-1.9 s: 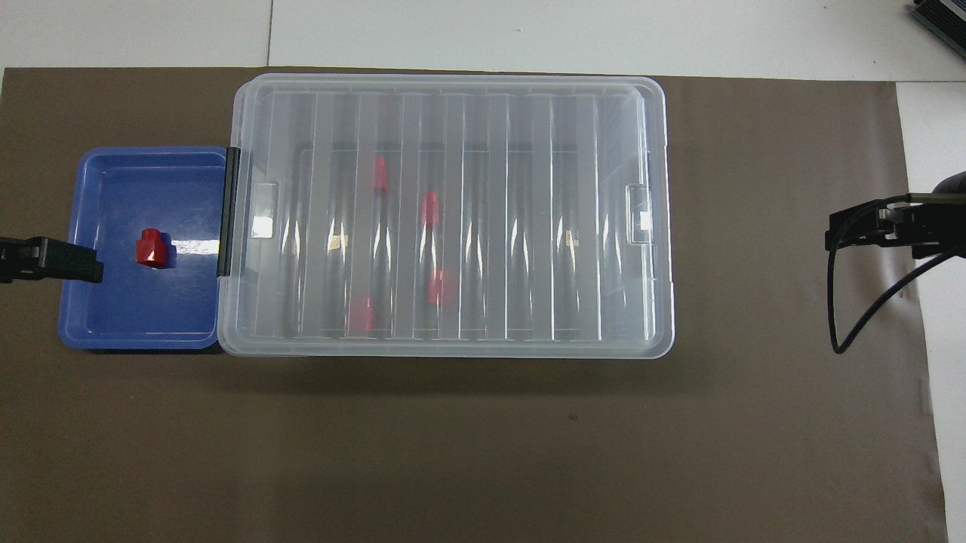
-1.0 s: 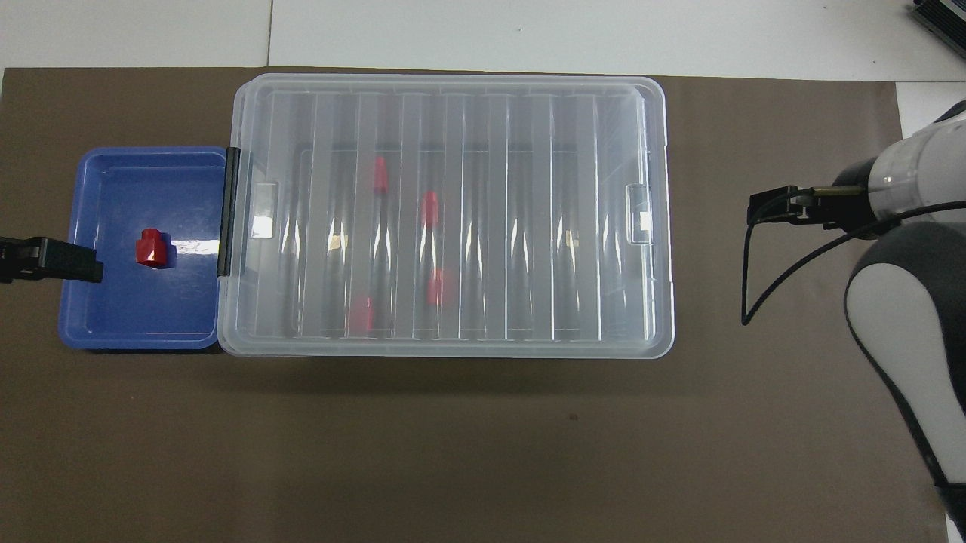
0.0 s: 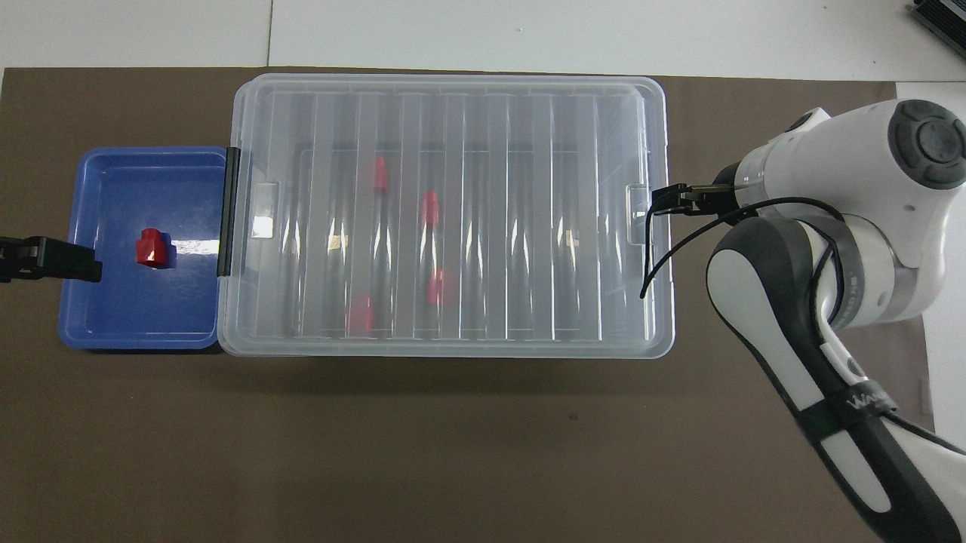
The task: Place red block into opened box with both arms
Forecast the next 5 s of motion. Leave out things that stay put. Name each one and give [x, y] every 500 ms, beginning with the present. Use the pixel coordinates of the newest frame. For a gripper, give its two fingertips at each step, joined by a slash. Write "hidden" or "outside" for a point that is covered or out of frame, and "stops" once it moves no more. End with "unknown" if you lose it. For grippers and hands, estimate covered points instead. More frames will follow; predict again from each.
clear plastic lid: [448, 216] [469, 216] [482, 216] [515, 215] [542, 214] [565, 214] [583, 215] [594, 216] [596, 216] stops
red block: [152, 249] [152, 249] [152, 249] [152, 249] [152, 249] [152, 249] [152, 249] [152, 249] [152, 249] [146, 244] [105, 227]
robot's left gripper: [90, 269]/[5, 271] [92, 267]/[7, 268] [97, 264]/[15, 266] [95, 251]/[16, 256] [106, 247]/[33, 254] [131, 245]/[68, 252] [144, 247]/[86, 254] [168, 248]/[114, 257] [172, 249]/[124, 258] [159, 253]/[141, 256] [114, 231]/[91, 235]
robot's right gripper: [717, 211]/[658, 209] [731, 208]/[670, 209] [747, 206]/[685, 207] [782, 201]/[719, 204] [800, 199]/[738, 204] [825, 198]/[762, 205] [843, 201]/[780, 205] [856, 203]/[792, 209] [858, 204]/[794, 210] [864, 203]/[798, 211] [869, 201]/[802, 209]

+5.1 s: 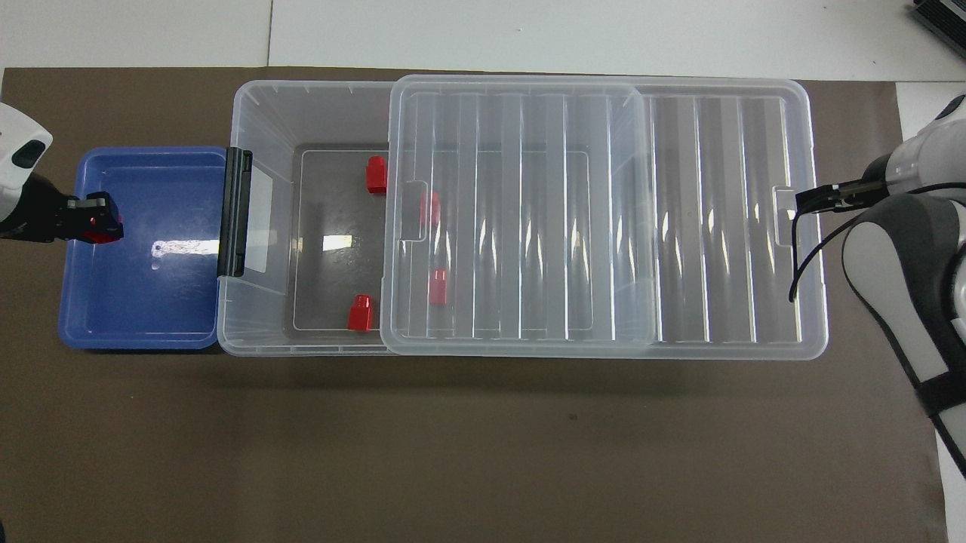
red block: [100, 225] [131, 215] [239, 200] [303, 232] [324, 241] [338, 246] stops
robot's left gripper: [114, 228]/[91, 234] [196, 209]/[173, 220] [262, 197]/[241, 209] [311, 233]/[291, 241] [328, 243]/[308, 249] [348, 250]/[329, 254] [350, 248]/[330, 253] [355, 238]/[304, 254] [324, 234]/[265, 254] [239, 211]/[169, 239] [124, 222]/[36, 246]
robot's right gripper: [872, 198]/[804, 207] [920, 204]/[843, 206] [962, 255]/[879, 247] [953, 256]/[870, 249] [945, 254]/[862, 249] [945, 257]/[862, 251] [945, 257]/[862, 252] [927, 257]/[849, 250] [923, 262]/[845, 251] [922, 260]/[845, 250] [904, 240]/[884, 241]

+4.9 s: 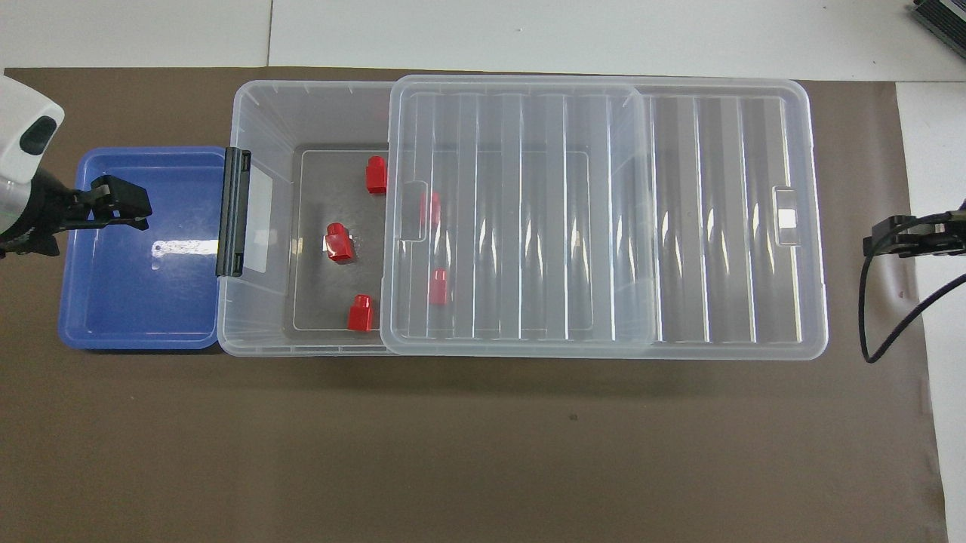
clear plastic lid: [602, 217] [602, 217] [602, 217] [575, 217] [532, 217] [498, 216] [471, 216] [452, 216] stops
robot's left gripper: [137, 219]/[53, 243] [88, 236]/outside [117, 240]/[33, 252] [118, 239]/[33, 250] [117, 236]/[33, 246] stops
robot's right gripper: [903, 249]/[867, 247] [892, 216]/[892, 217] [839, 200]/[839, 200] [795, 195]/[795, 195] [747, 195]/[747, 195] [707, 200]/[706, 200] [686, 204]/[686, 205] [668, 210]/[668, 210] [694, 207]/[693, 207] [813, 212]/[771, 214] [928, 262]/[847, 256]

